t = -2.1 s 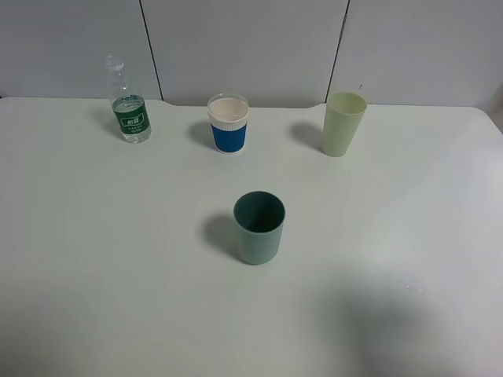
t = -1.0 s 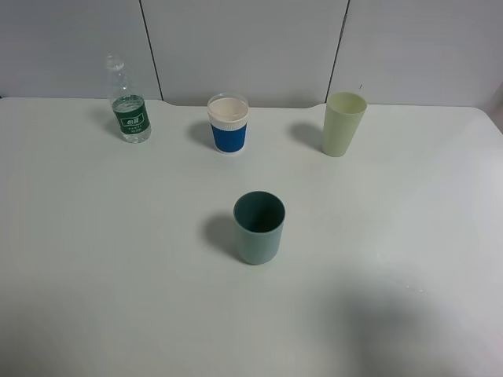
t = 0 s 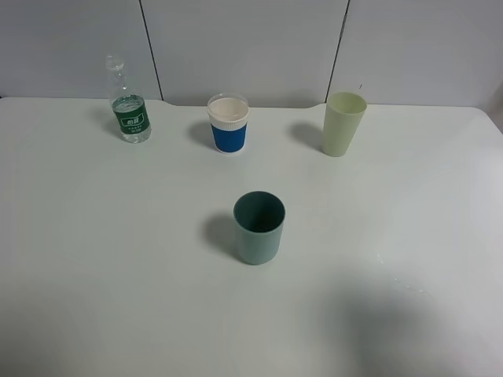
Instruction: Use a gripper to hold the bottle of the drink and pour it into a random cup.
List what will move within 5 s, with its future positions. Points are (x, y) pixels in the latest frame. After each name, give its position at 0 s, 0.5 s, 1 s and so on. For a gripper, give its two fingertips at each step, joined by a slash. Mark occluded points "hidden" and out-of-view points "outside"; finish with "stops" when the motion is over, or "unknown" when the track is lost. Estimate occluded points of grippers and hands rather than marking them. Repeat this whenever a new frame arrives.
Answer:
black robot gripper: outside outside outside outside outside outside (38, 134)/(16, 109) (79, 132)/(64, 113) (103, 130)/(92, 115) (125, 136)/(112, 124) (141, 133)/(126, 123)

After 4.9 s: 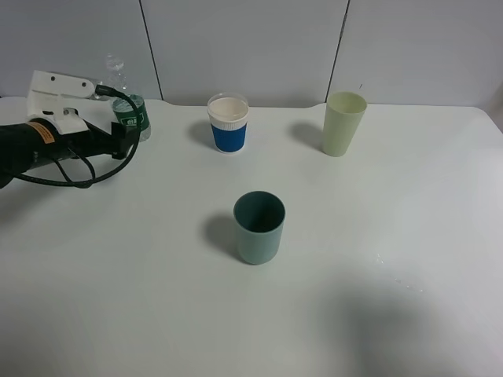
clear plastic bottle with green label: (128, 102) (128, 102) (128, 102) (128, 102) (136, 105) (135, 105) (131, 90) (125, 65) (127, 58) (135, 61) (142, 64)
black robot gripper: (139, 137)/(123, 126) (147, 122)/(132, 112) (158, 117)/(135, 105) (165, 116)/(140, 103) (160, 126)/(148, 109) (160, 126)/(148, 109) (157, 113)/(143, 95) (152, 93)/(136, 72) (154, 87)/(138, 64) (161, 89)/(145, 63) (167, 90)/(153, 62)

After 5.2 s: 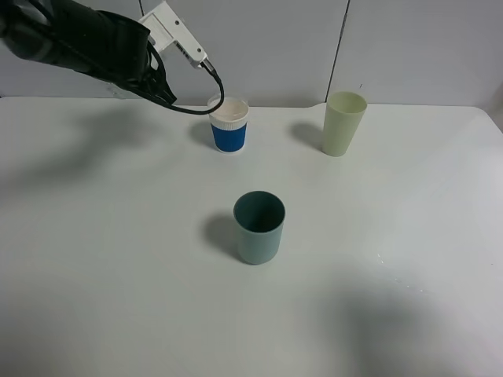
clear plastic bottle with green label: (145, 65) (154, 69) (162, 72) (167, 73) (169, 70) (172, 65) (173, 61) (173, 61) (173, 60) stops
black robot gripper: (170, 91)/(156, 61) (173, 93)/(161, 60) (177, 95)/(167, 59) (178, 95)/(170, 57) (176, 90)/(172, 52) (173, 85)/(174, 46) (171, 81)/(176, 42) (171, 81)/(176, 42) (170, 80)/(176, 41) (168, 77)/(176, 40) (167, 75)/(176, 38)

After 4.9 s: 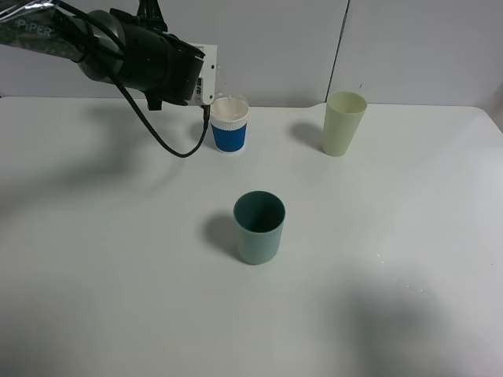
clear plastic bottle with green label: (171, 57) (171, 56) (171, 55) (170, 53) (170, 51) (169, 49) (169, 46) (168, 42) (167, 37) (165, 31) (163, 25)
black robot gripper: (167, 75)/(176, 38) (167, 75)/(176, 37) (165, 74)/(176, 36) (164, 72)/(176, 35) (162, 69)/(176, 33) (161, 66)/(176, 31) (160, 64)/(176, 28) (157, 59)/(176, 25) (155, 52)/(176, 20) (151, 45)/(175, 14) (147, 37)/(173, 8)

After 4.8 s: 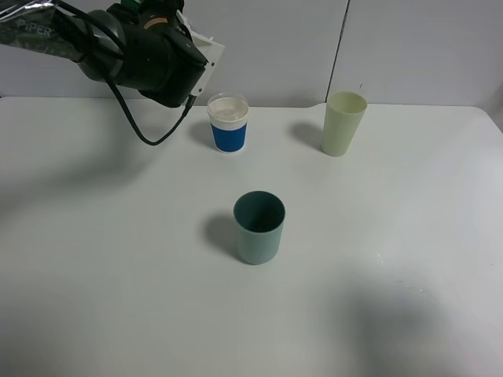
clear plastic bottle with green label: (163, 26) (163, 23) (170, 30) hidden hidden hidden (138, 64) (119, 97) (129, 137) (134, 144) (138, 149)
black robot gripper: (148, 38)/(174, 9) (146, 35)/(173, 6) (156, 43)/(180, 11) (186, 37)/(197, 8) (220, 30)/(216, 4) (220, 43)/(208, 21) (177, 84)/(167, 67) (153, 131)/(143, 108) (159, 169)/(150, 146) (163, 178)/(155, 153) (168, 181)/(156, 156)

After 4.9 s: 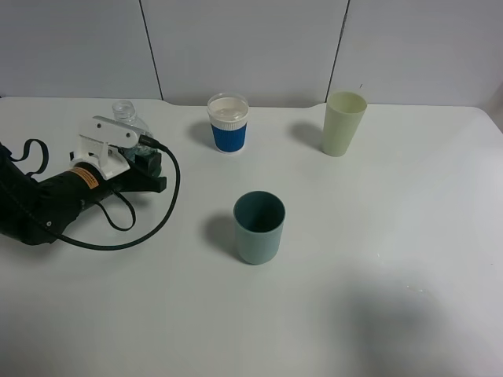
black robot gripper: (166, 185)/(158, 159) (172, 170)/(150, 150) (148, 178)/(153, 153) (110, 160)/(120, 123) (63, 64)/(72, 28) outside outside outside outside outside outside

